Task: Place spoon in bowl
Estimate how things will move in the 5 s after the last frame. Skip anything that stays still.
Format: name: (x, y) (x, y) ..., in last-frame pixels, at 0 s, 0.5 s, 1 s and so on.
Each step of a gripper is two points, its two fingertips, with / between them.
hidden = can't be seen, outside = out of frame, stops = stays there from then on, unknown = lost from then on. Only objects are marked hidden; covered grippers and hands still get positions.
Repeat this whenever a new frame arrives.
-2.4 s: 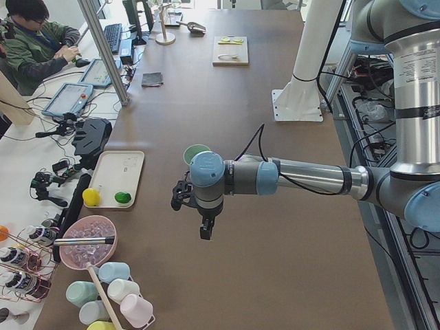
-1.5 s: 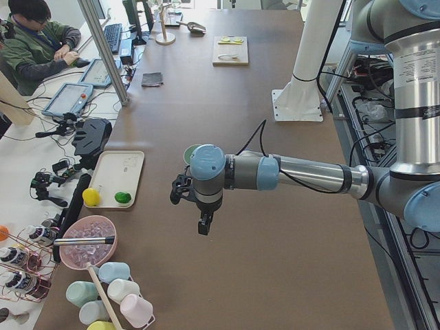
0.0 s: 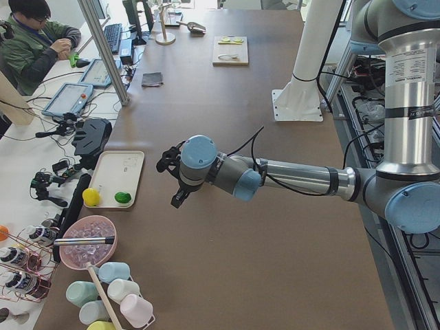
green bowl: hidden hidden (197, 156) hidden hidden (197, 155) (199, 134) (203, 108) (210, 105) (214, 103) hidden
robot's left gripper: (179, 203)/(194, 183) (184, 191)/(194, 172) (185, 178)/(192, 161) (185, 175)/(191, 161) (189, 170)/(192, 162) (191, 167)/(191, 166) (193, 145)/(193, 145) (201, 117)/(201, 116) (209, 111)/(210, 111) (211, 112)/(212, 106) (202, 122)/(207, 108)
robot's right gripper: (221, 8)/(218, 3) (217, 25)/(217, 20) (217, 36)/(217, 30) stops

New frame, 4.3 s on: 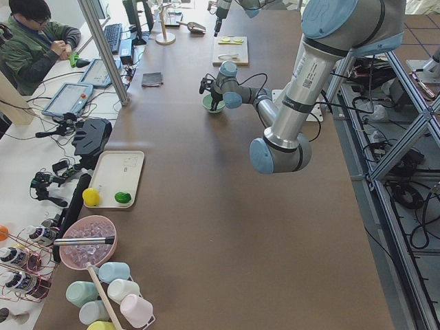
white spoon: (228, 56) (228, 56) (228, 56) (228, 56) (228, 56) (228, 56) (229, 55) (228, 58) (224, 65) (219, 73) (215, 85)
robot's left gripper: (211, 112)/(212, 110) (208, 113)/(211, 103) (192, 143)/(199, 128) (186, 163)/(196, 147) stops
robot's right gripper: (214, 37)/(215, 32) (215, 38)/(215, 32) (219, 40)/(220, 35) (225, 50)/(226, 44) (227, 56)/(227, 50) (227, 58)/(227, 52) (226, 58)/(226, 54) (226, 57)/(226, 57) (221, 62)/(221, 61) (216, 75)/(217, 74) (208, 88)/(209, 88)

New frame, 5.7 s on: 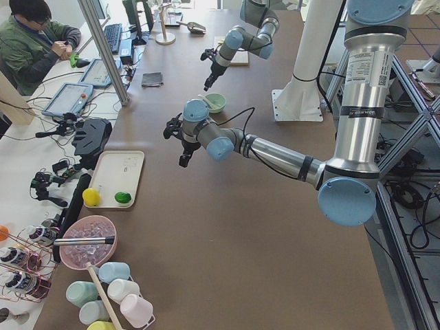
robot's left gripper: (185, 166)/(194, 150) (185, 166)/(194, 150) (173, 177)/(186, 160) (169, 202)/(184, 183) (179, 232)/(195, 210) (183, 237)/(197, 215) (191, 243)/(204, 220) (198, 241)/(211, 218) stops
robot's right gripper: (205, 90)/(208, 87) (203, 84)/(209, 77) (199, 63)/(203, 55) (196, 39)/(197, 32) (206, 15)/(205, 10) (222, 4)/outside (230, 3)/outside stops

